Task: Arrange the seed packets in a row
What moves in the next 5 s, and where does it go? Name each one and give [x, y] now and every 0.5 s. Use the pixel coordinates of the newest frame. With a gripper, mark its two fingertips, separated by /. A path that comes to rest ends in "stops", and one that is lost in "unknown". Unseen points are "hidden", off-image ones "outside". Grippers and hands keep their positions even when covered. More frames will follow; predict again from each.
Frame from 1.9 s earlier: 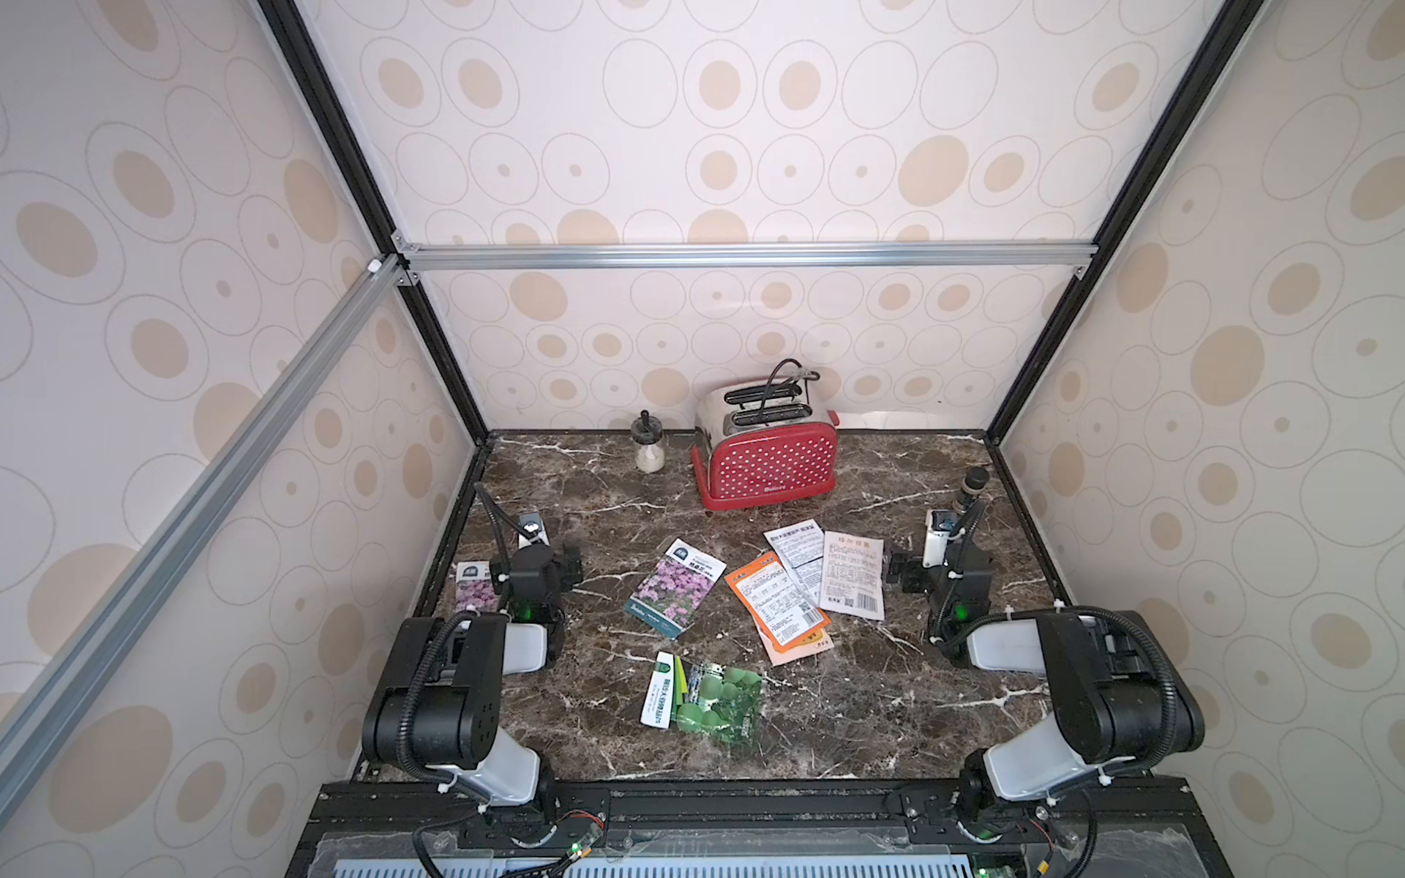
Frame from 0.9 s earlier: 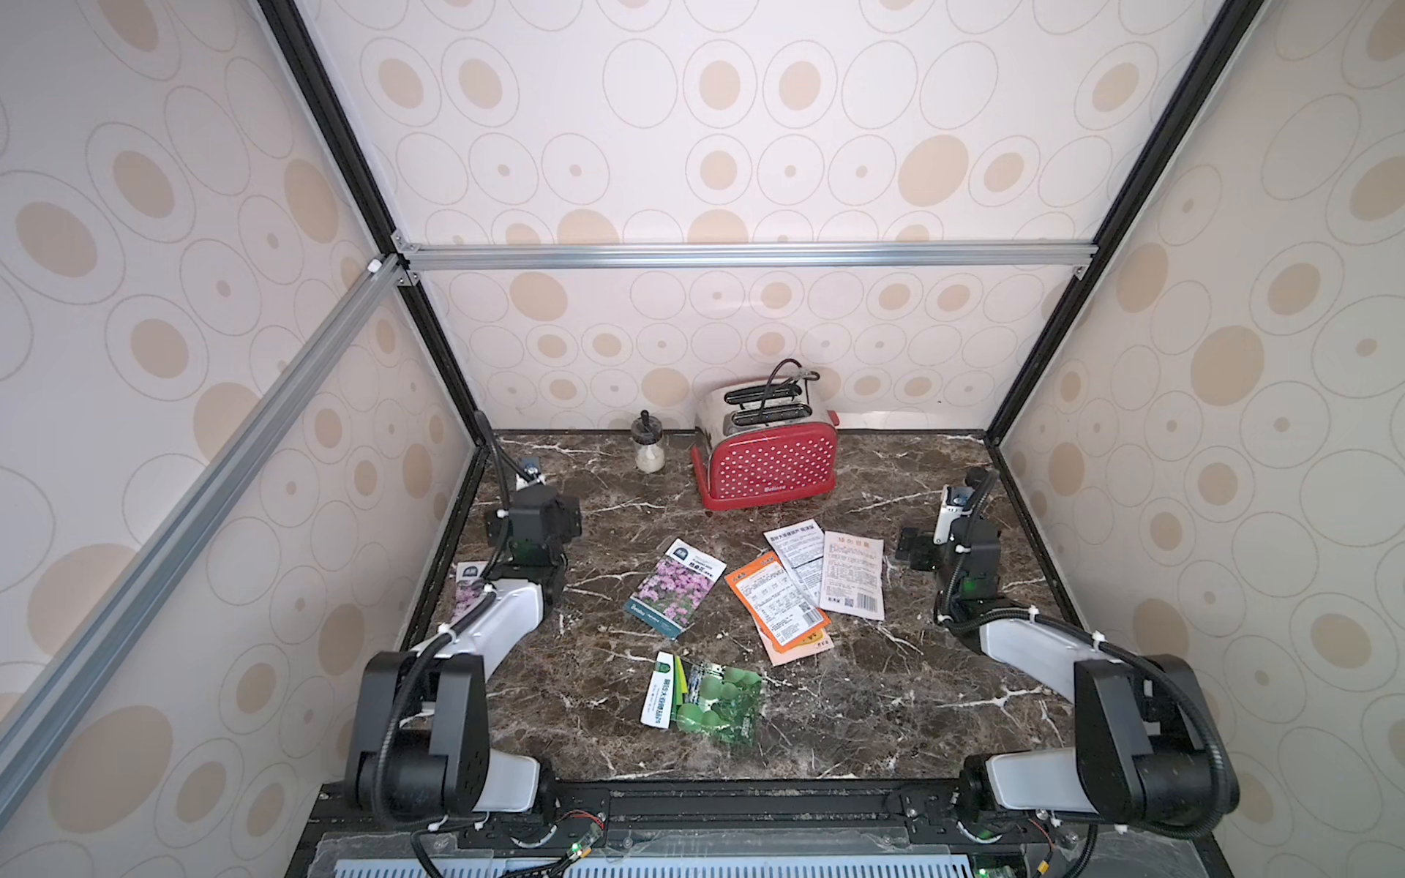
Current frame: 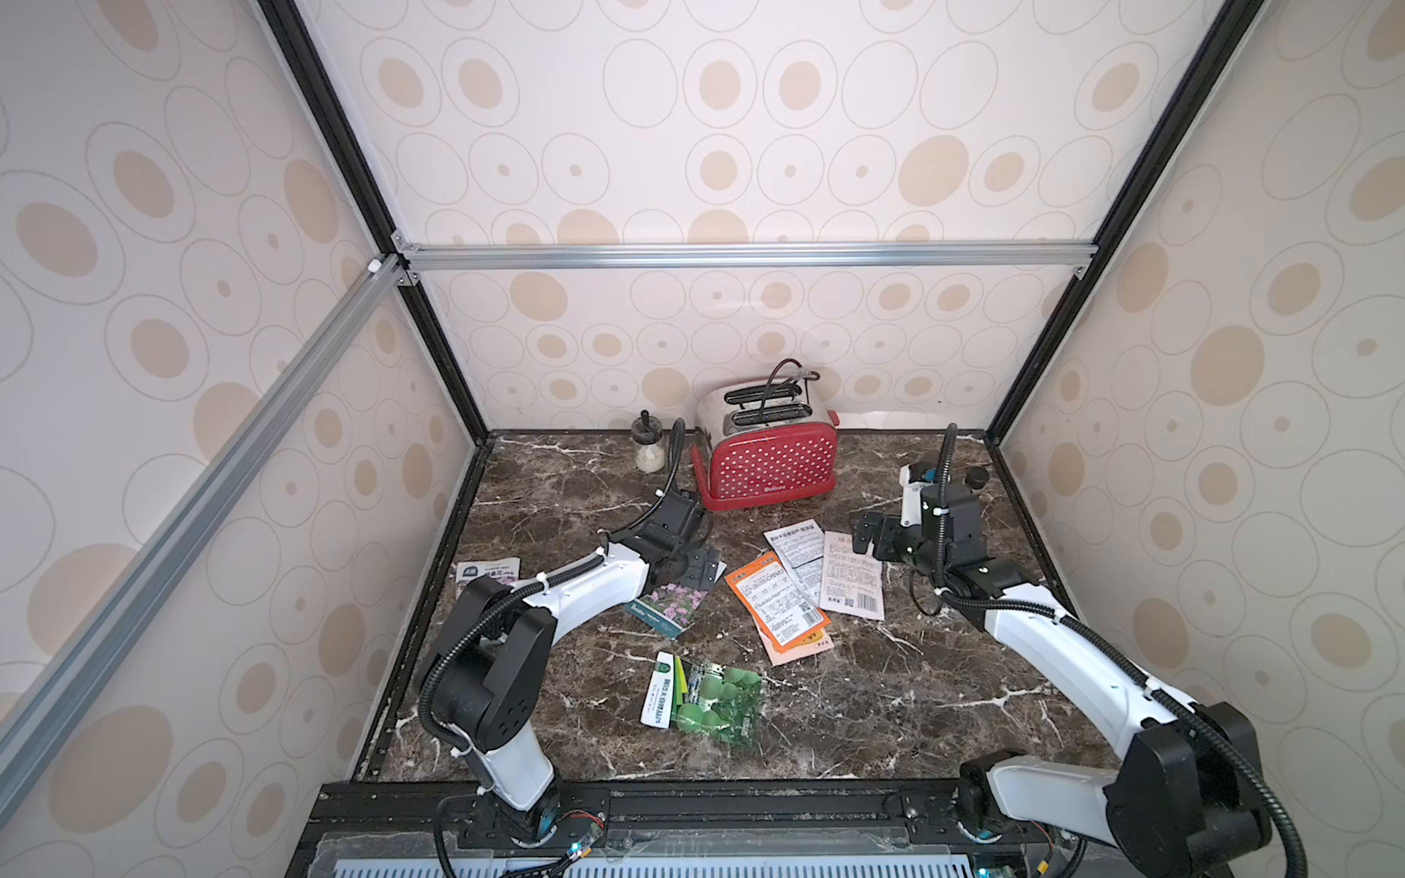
robot's left gripper: [659, 556]/[710, 567] [664, 572]/[714, 580] [563, 559]/[616, 542] [492, 613]/[536, 576] [490, 605]/[533, 570] [503, 601]/[545, 572] [514, 586]/[559, 561] [609, 550]/[657, 533] [662, 568]/[702, 540] [667, 575]/[703, 544] [625, 588]/[661, 555]
robot's right gripper: [852, 515]/[903, 519] [833, 523]/[883, 525] [784, 544]/[832, 536] [760, 574]/[804, 561] [757, 578]/[800, 564] [754, 583]/[797, 569] [755, 581]/[798, 567] [778, 566]/[825, 558] [810, 555]/[858, 555] [806, 561]/[854, 561] [802, 563]/[849, 563]

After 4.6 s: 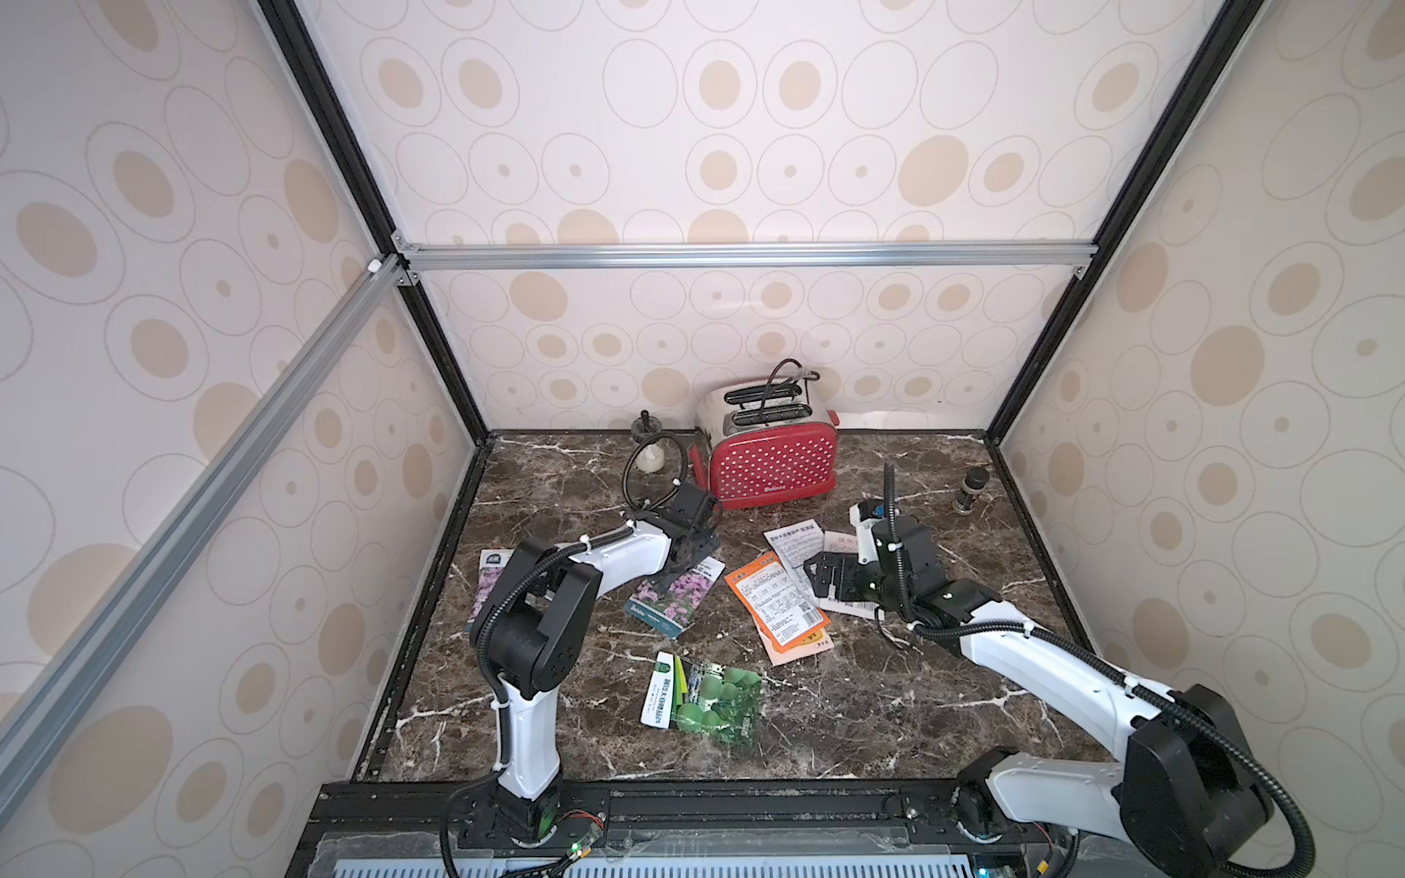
purple flower seed packet: [676, 588] [646, 592] [626, 589] [623, 588] [622, 588] [609, 590] [604, 590] [604, 590] [604, 590] [601, 590] [593, 597]
robot's left gripper: [665, 575]/[701, 544] [616, 588]/[654, 556] [640, 551]/[683, 525] [671, 572]/[715, 550] [668, 582]/[711, 560] [644, 601]/[688, 576] [653, 582]/[698, 556] [618, 577]/[650, 534] [595, 601]/[622, 561] [599, 609]/[626, 570] [590, 617]/[616, 577]

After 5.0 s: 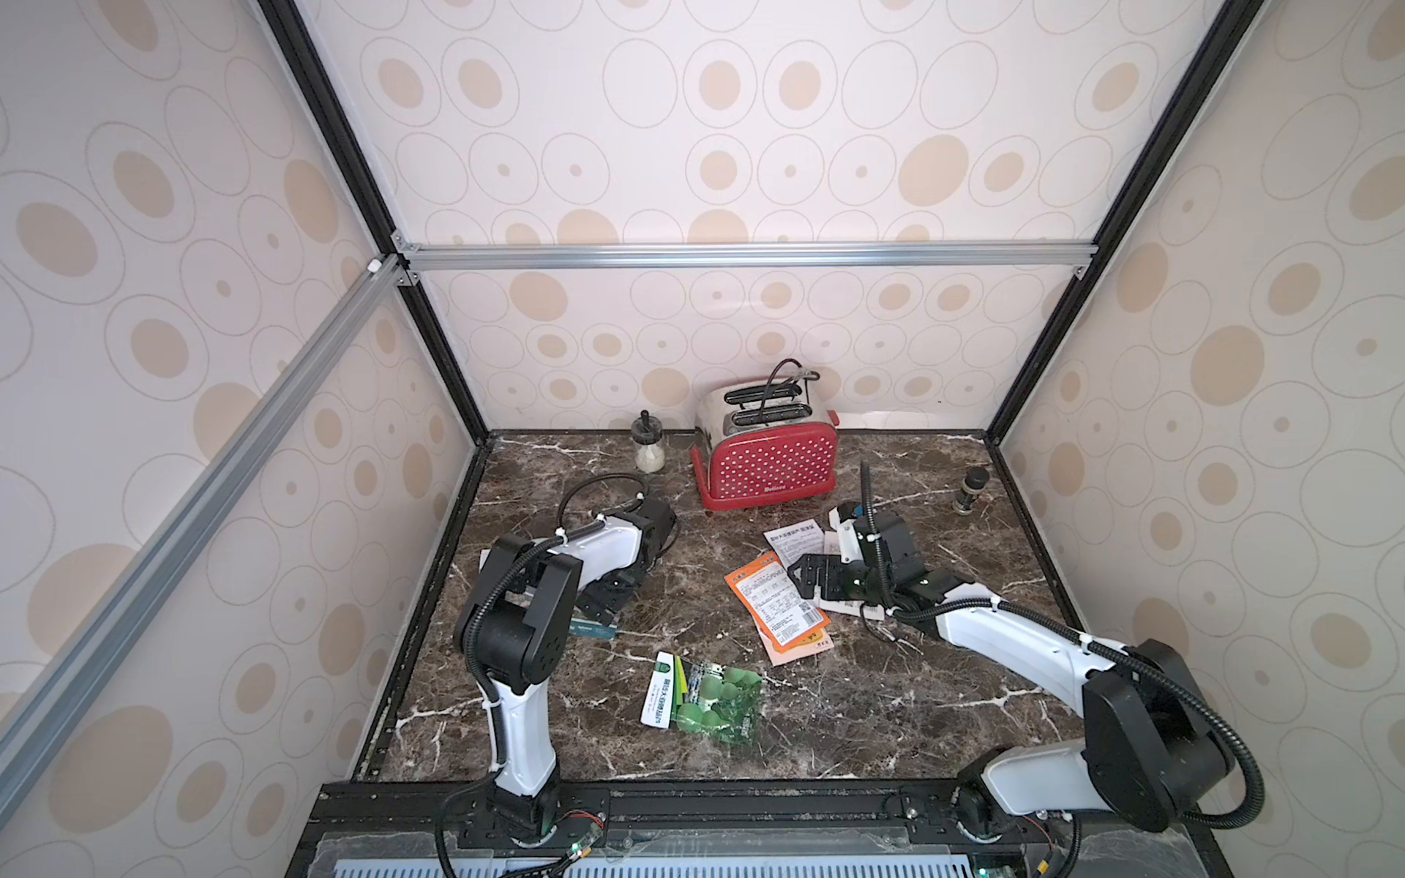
robot's left gripper: [590, 617]/[616, 577] [577, 631]/[599, 587] [572, 632]/[593, 587] [571, 629]/[593, 585] [572, 622]/[594, 579] [576, 614]/[599, 571] [582, 596]/[609, 553] [622, 588]/[659, 554] [618, 612]/[659, 580] [614, 620]/[655, 588] [612, 623]/[653, 590]

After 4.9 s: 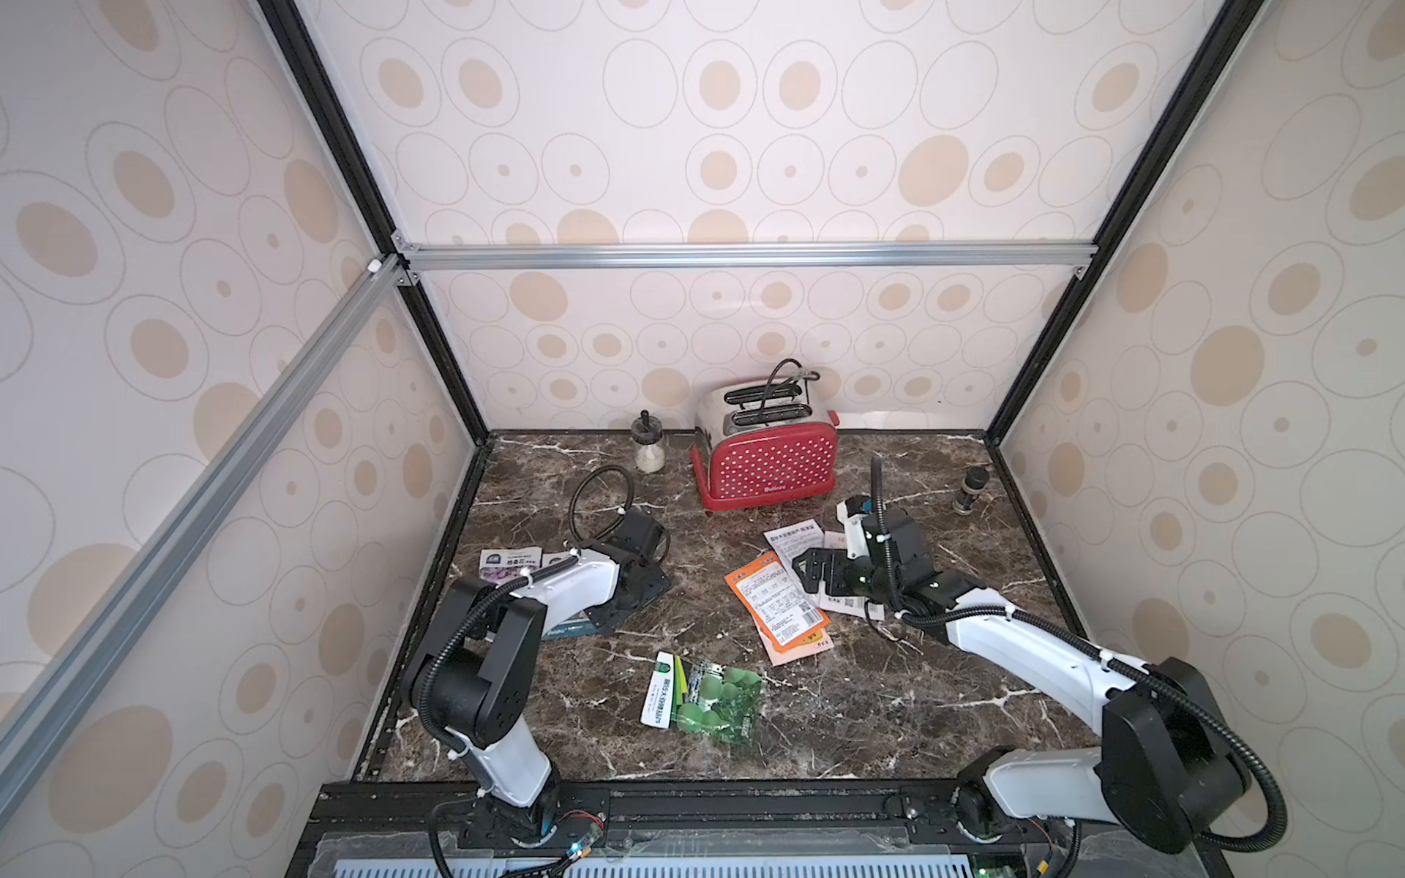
robot's left gripper: [612, 622]/[653, 590] [610, 625]/[651, 593] [612, 623]/[656, 594] [685, 579]/[731, 561] [714, 581]/[755, 566] [722, 584]/[760, 570] [743, 584]/[763, 578] [750, 584]/[750, 584] [742, 551]/[742, 551] [720, 554]/[721, 554] [719, 550]/[720, 550]
robot's right gripper: [793, 559]/[839, 559] [793, 560]/[839, 560] [793, 560]/[839, 560] [799, 565]/[842, 565] [801, 583]/[836, 584] [800, 596]/[823, 598] [800, 596]/[820, 598] [802, 596]/[820, 598] [804, 574]/[827, 573] [767, 593]/[797, 579] [731, 629]/[766, 601]

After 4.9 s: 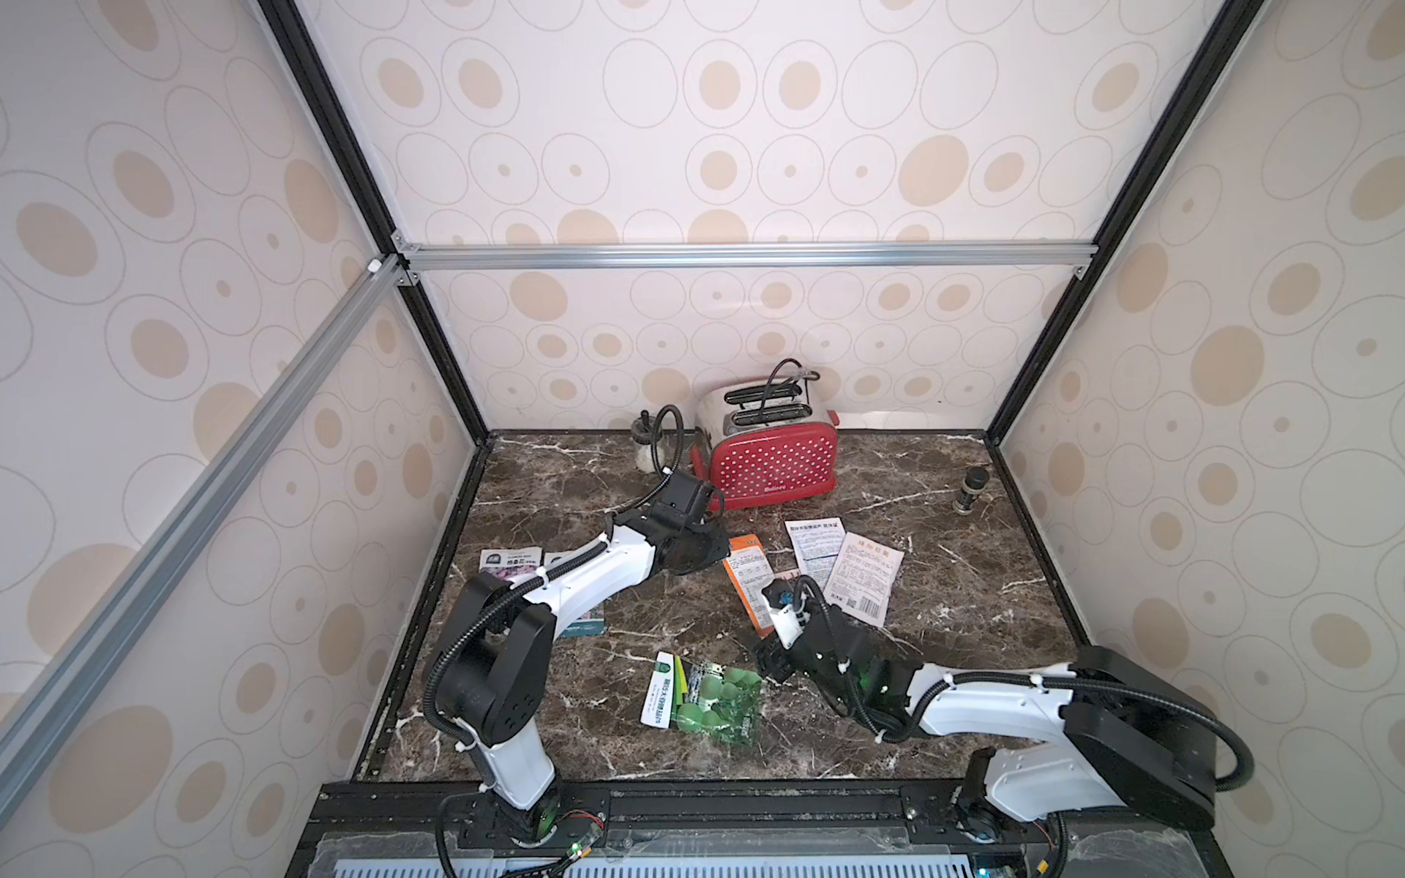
orange marigold seed packet: [755, 584] [757, 579] [757, 573] [771, 566] [865, 553] [873, 565] [882, 577] stops
robot's left gripper: [719, 551]/[719, 551] [723, 545]/[723, 545] [725, 526]/[741, 519] [705, 472]/[730, 458] [702, 491]/[727, 479] [709, 512]/[735, 502] [750, 539]/[776, 534] [805, 558]/[830, 556] [826, 576]/[849, 575] [835, 582]/[852, 582] [846, 583]/[847, 583]
robot's right gripper: [734, 628]/[768, 599] [748, 612]/[776, 595] [774, 587]/[774, 587] [796, 577]/[796, 577] [887, 560]/[887, 560] [916, 586]/[923, 590] [907, 578]/[934, 593] [886, 580]/[900, 588] stops

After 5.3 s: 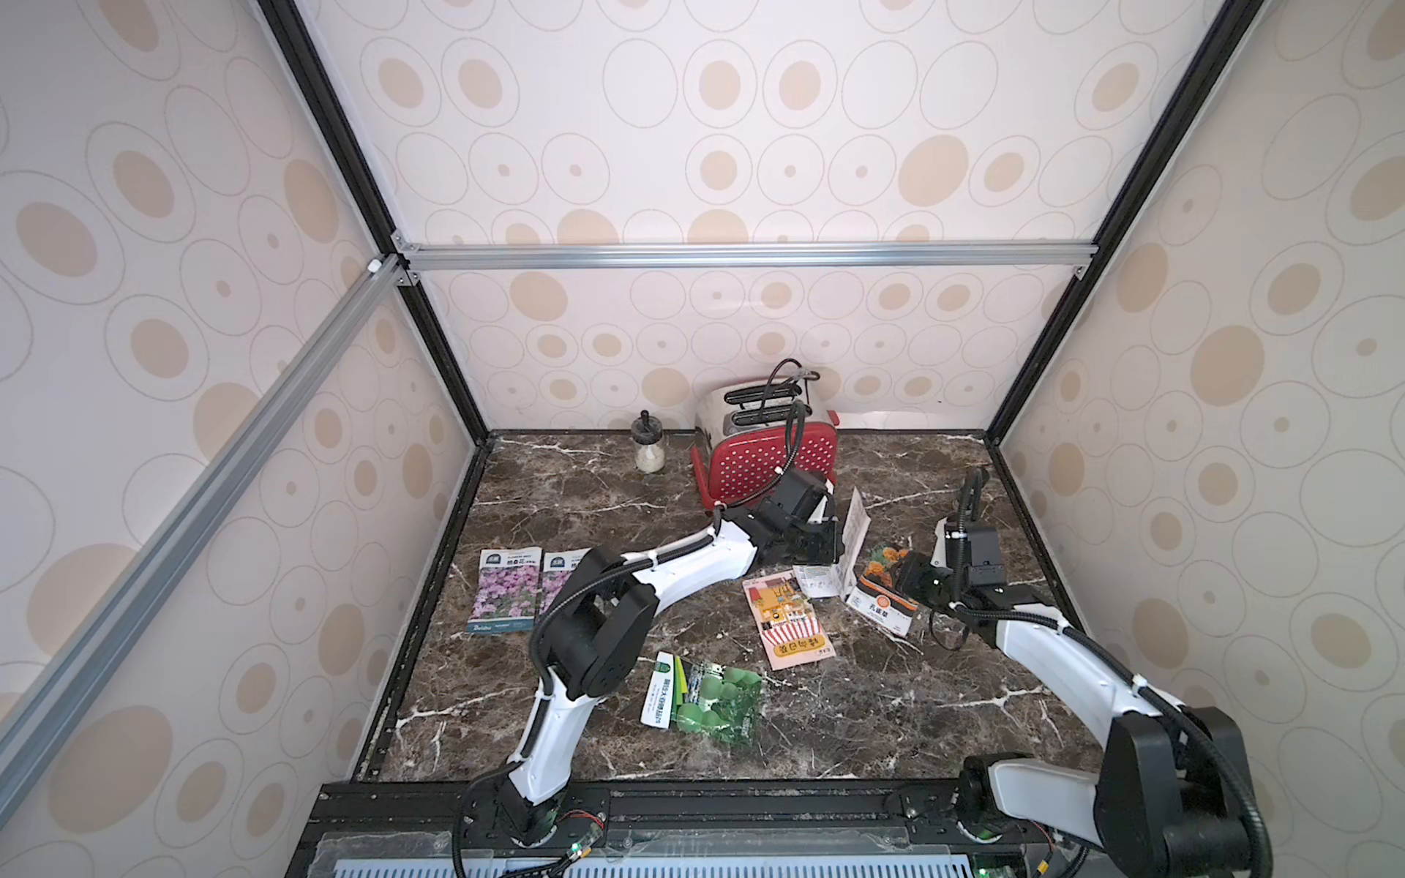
pink seed packet with striped front: [854, 547] [830, 538] [818, 538] [807, 538] [803, 540] [801, 548] [826, 551] [854, 532] [861, 516] stops
robot's left gripper: [844, 552]/[845, 552] [810, 541]/[811, 541] [795, 538]/[796, 537] [797, 540]/[797, 540] [798, 539]/[799, 539] [794, 538]/[808, 534] [801, 497]/[834, 484] [776, 498]/[807, 487] [786, 511]/[810, 498] [813, 525]/[836, 512] [824, 529]/[846, 516]
robot's right gripper: [895, 566]/[915, 577] [848, 553]/[879, 551] [792, 609]/[823, 589] [782, 587]/[814, 574] [796, 568]/[803, 566] [803, 566]/[803, 566] [847, 568]/[847, 568] [868, 557]/[868, 557] [885, 539]/[885, 539] stops

